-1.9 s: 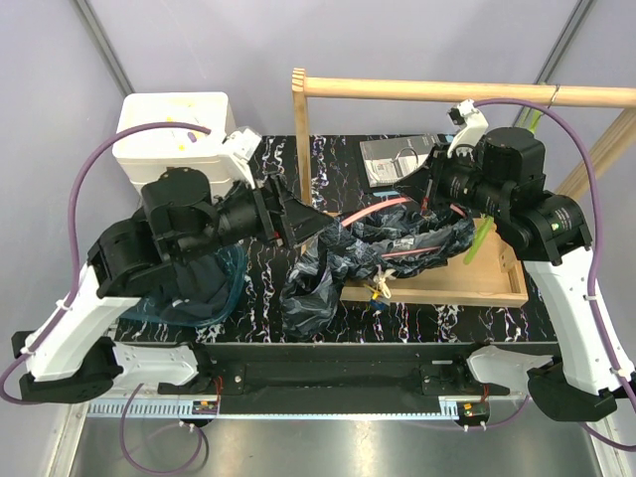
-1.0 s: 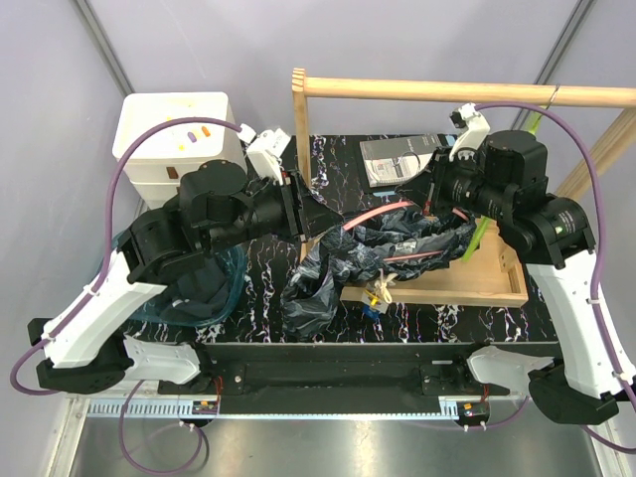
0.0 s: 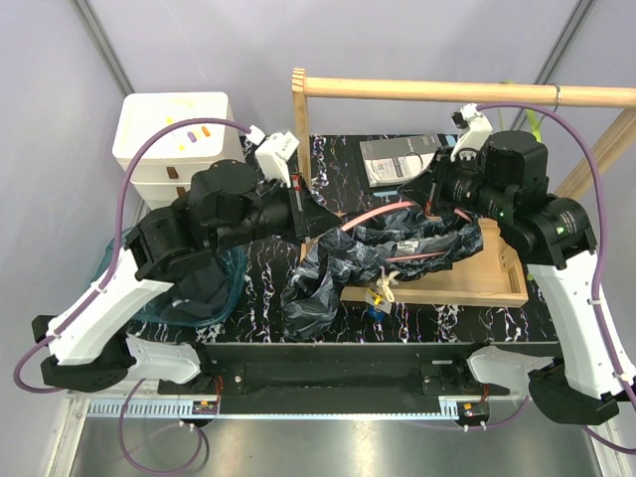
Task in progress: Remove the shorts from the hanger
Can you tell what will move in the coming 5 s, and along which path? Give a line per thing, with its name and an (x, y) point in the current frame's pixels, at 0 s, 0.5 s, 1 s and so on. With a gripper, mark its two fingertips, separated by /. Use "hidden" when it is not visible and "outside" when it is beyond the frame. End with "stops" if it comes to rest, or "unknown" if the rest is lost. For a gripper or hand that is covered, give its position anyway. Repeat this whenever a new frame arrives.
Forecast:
dark patterned shorts: (367, 259) (350, 264) (340, 272) (312, 264) (256, 243) (161, 208) (146, 191) (150, 191) (164, 234) (184, 264) (188, 270)
pink hanger: (404, 228) (383, 211) (374, 209) (382, 217) (390, 224) (390, 224) (387, 221) (385, 220) (383, 224) (383, 233) (383, 241)
robot's left gripper: (339, 220)/(339, 220) (277, 228)/(277, 228) (287, 227)/(287, 227) (298, 214)/(298, 214) (169, 155)/(169, 155) (61, 35)/(61, 35) outside outside (105, 117)/(105, 117) (143, 232)/(143, 232) (153, 287)/(162, 253)
robot's right gripper: (404, 190)/(404, 190) (422, 179)/(422, 179) (398, 163)/(398, 163) (400, 158)/(400, 158) (404, 157)/(404, 157) (404, 167)/(404, 167) (400, 168)/(400, 168) (395, 168)/(395, 168) (390, 173)/(390, 173) (392, 182)/(392, 182) (392, 193)/(392, 193)

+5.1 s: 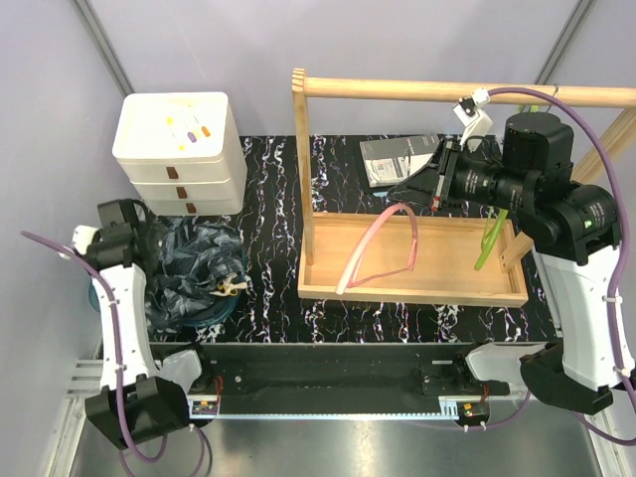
pink hanger: (383, 241) (385, 248) (399, 261) (408, 265) (396, 262) (366, 278) (335, 295) (364, 306) (405, 317) (449, 259) (455, 193)
green hanger: (511, 181) (507, 180) (504, 179) (507, 180) (516, 182) (522, 183) (527, 181) (527, 177) (524, 172) (526, 175) (527, 178)
robot's left gripper: (148, 278)/(156, 242) (182, 191)/(203, 160) (313, 206)/(339, 219) (369, 236)/(395, 262) (373, 261)/(374, 262) (330, 273)/(331, 274) (284, 298)/(284, 299) (311, 300)/(311, 301) (316, 246)/(329, 265) (252, 209)/(284, 222) (259, 222)/(290, 234)
robot's right gripper: (392, 194)/(392, 194) (398, 207)/(398, 207) (415, 224)/(415, 224) (425, 225)/(425, 225) (422, 227)/(426, 227) (398, 237)/(425, 234) (403, 296)/(412, 280) (407, 305)/(412, 289) (430, 298)/(431, 298) (488, 255)/(489, 255) (483, 187)/(484, 187)

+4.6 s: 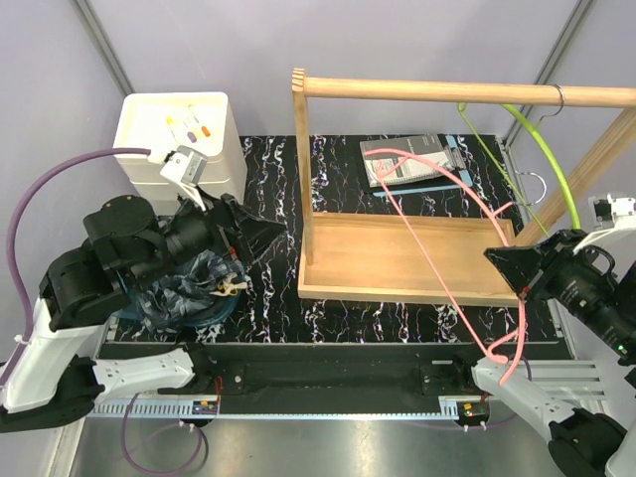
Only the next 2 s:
pink hanger: (459, 246) (453, 178) (459, 169) (493, 174) (484, 178)
green hanger: (527, 176) (528, 179) (527, 181) (526, 183) (507, 180)
robot's left gripper: (254, 211)/(285, 224) (257, 225)/(287, 237) (243, 237)/(271, 248) (258, 240)/(287, 251) (282, 243)/(311, 254)
robot's right gripper: (491, 248)/(492, 248) (480, 172)/(481, 172) (480, 158)/(481, 158) (475, 170)/(516, 179) (462, 200)/(496, 189)

